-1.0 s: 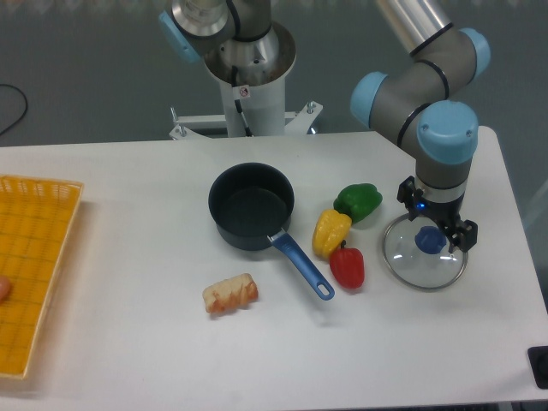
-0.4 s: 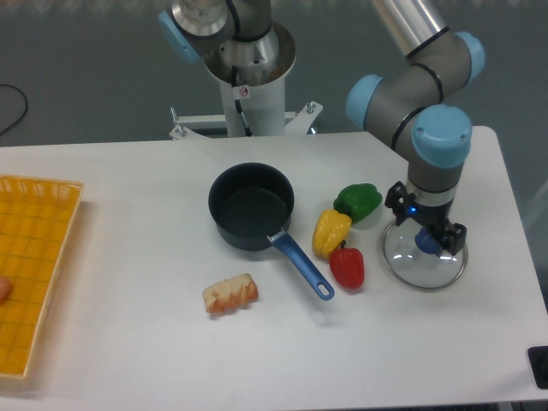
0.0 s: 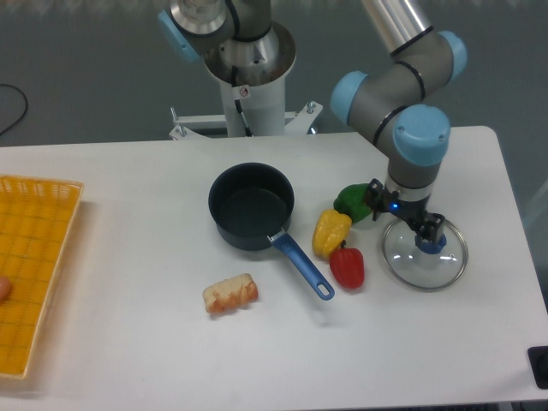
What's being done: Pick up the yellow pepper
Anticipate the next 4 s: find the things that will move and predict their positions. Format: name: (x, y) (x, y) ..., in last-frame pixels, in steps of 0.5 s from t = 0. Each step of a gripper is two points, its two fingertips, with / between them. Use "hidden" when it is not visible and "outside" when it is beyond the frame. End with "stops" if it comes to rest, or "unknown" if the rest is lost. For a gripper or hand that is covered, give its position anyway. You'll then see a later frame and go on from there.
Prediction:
yellow pepper: (331, 232) (331, 232) (331, 232) (331, 232) (331, 232) (333, 234) (339, 235) (346, 236) (353, 237)
gripper: (421, 243)/(380, 220) (391, 234)/(350, 216) (368, 242)/(327, 223) (352, 239)/(313, 219) (347, 239)/(312, 221) (347, 239)/(323, 227) (354, 238)/(330, 225) (368, 240)/(342, 226) (373, 243)/(347, 228)

